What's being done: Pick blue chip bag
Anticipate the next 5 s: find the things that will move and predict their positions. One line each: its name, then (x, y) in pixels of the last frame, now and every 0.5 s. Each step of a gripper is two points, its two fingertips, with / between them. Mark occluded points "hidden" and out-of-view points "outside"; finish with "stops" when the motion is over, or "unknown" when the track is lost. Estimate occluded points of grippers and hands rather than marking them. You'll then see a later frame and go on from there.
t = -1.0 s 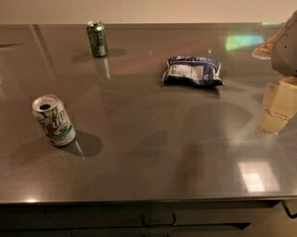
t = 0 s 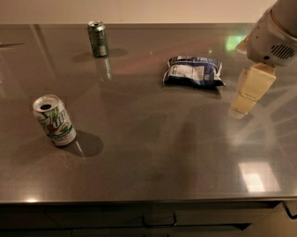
robot gripper: (235, 116)/(236, 49) (219, 103)/(227, 46) (211, 90)/(223, 44) (206, 85)/(220, 45) (202, 80)/(217, 47) (199, 78)/(214, 49) (199, 79)/(213, 52) (200, 80)/(211, 56) (200, 83)/(209, 61) (202, 81)/(206, 72) (203, 75)/(205, 70)

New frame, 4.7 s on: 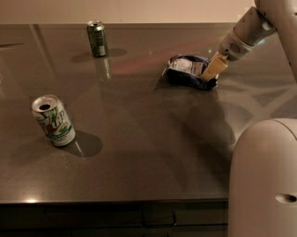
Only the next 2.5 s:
blue chip bag: (191, 72) (191, 69) (188, 59) (187, 41) (184, 25) (182, 13)
robot gripper: (203, 80)/(206, 74) (202, 73)/(205, 68) (200, 62)/(203, 58) (202, 45)/(203, 41) (201, 28)/(203, 24) (200, 17)/(202, 13)

